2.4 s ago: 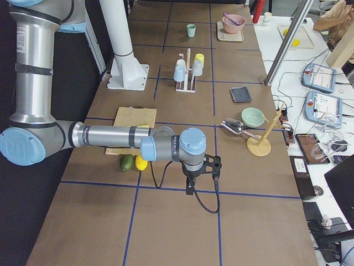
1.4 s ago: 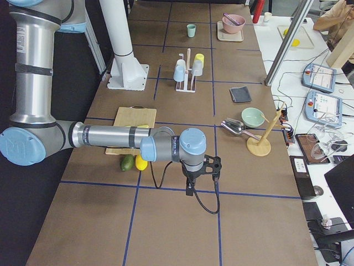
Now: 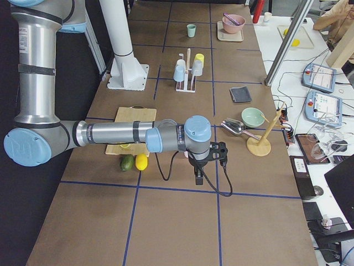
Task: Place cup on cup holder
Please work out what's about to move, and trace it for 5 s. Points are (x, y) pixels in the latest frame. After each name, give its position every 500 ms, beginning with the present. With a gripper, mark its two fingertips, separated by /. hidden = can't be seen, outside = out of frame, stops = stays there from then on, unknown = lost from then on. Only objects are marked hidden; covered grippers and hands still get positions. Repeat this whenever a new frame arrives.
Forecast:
robot's left gripper: outside outside outside/(203, 1) (206, 8)/(203, 13) (203, 20)/(200, 25) (201, 26)/(197, 31) (198, 28)/(195, 33) (196, 30)/(193, 35) (194, 28)/(192, 34) (192, 29)/(189, 35) (190, 30)/(187, 35)
robot's right gripper: (198, 163)/(198, 182) (204, 152)/(208, 170) (204, 137)/(211, 152) (202, 128)/(211, 139) (196, 128)/(206, 137) (192, 130)/(204, 138) (189, 138)/(203, 144) (187, 142)/(200, 149) (185, 143)/(197, 152) (185, 146)/(197, 156) (184, 148)/(196, 158)

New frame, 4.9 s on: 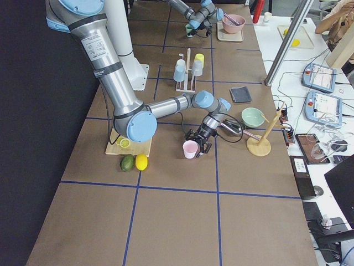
pink cup: (190, 149) (190, 149) (190, 149) (190, 149) (191, 149) (196, 138) (202, 127) (208, 101) (213, 76) (214, 63) (204, 58)
mint green cup: (190, 30) (189, 30) (190, 29) (195, 25) (200, 21) (208, 23) (215, 24) (214, 20) (212, 17) (205, 19) (193, 22)
robot's left gripper: (190, 30)/(187, 36) (188, 30)/(185, 36) (186, 30)/(184, 35) (191, 25)/(189, 29) (200, 22)/(197, 26) (209, 27)/(205, 29) (217, 27)/(211, 29) (220, 22)/(213, 24) (218, 20)/(210, 23) (208, 21)/(200, 25) (197, 25)/(188, 28)
robot's right gripper: (184, 148)/(196, 157) (182, 149)/(194, 158) (182, 146)/(194, 156) (182, 148)/(194, 157) (182, 149)/(193, 157) (188, 147)/(198, 154) (196, 127)/(207, 133) (201, 100)/(211, 106) (208, 73)/(218, 79) (205, 61)/(215, 65) (196, 59)/(206, 63)

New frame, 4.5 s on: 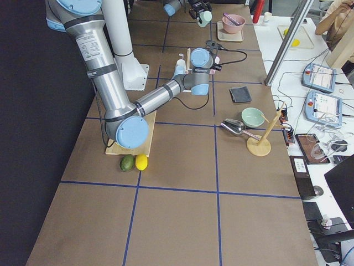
pink cup: (214, 63) (203, 58) (201, 58) (201, 59) (200, 60) (198, 61) (197, 68) (196, 74) hidden hidden hidden
mint green cup: (205, 19) (193, 22) (188, 31) (185, 40) (183, 45) (183, 48) (181, 53) (180, 57) stops
robot's left gripper: (208, 21)/(199, 25) (196, 25)/(188, 28) (191, 31)/(183, 35) (190, 40)/(182, 44) (189, 45)/(181, 50) (188, 48)/(181, 53) (187, 51)/(179, 55) (187, 50)/(177, 55) (187, 48)/(176, 54) (194, 34)/(183, 41) (205, 22)/(194, 31)
robot's right gripper: (205, 61)/(214, 65) (196, 59)/(206, 63) (196, 57)/(205, 61) (197, 58)/(206, 62) (197, 59)/(206, 62) (195, 60)/(203, 64) (194, 62)/(203, 66) (193, 62)/(205, 67) (197, 58)/(209, 65) (208, 67)/(219, 76) (214, 104)/(221, 118)

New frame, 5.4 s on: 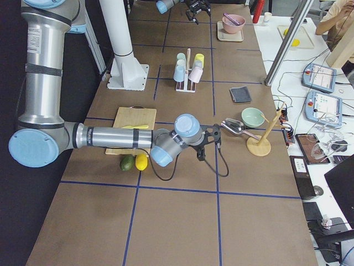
robot's left gripper: (211, 17)/(200, 25) (213, 14)/(203, 19) (212, 6)/(206, 11) (203, 3)/(200, 9) outside/(199, 3) outside outside outside outside stops
robot's right gripper: (200, 141)/(201, 159) (188, 163)/(186, 182) (179, 167)/(178, 186) (175, 171)/(172, 191) (174, 179)/(169, 199) (174, 176)/(170, 196) (176, 173)/(173, 192) (183, 166)/(182, 185) stops

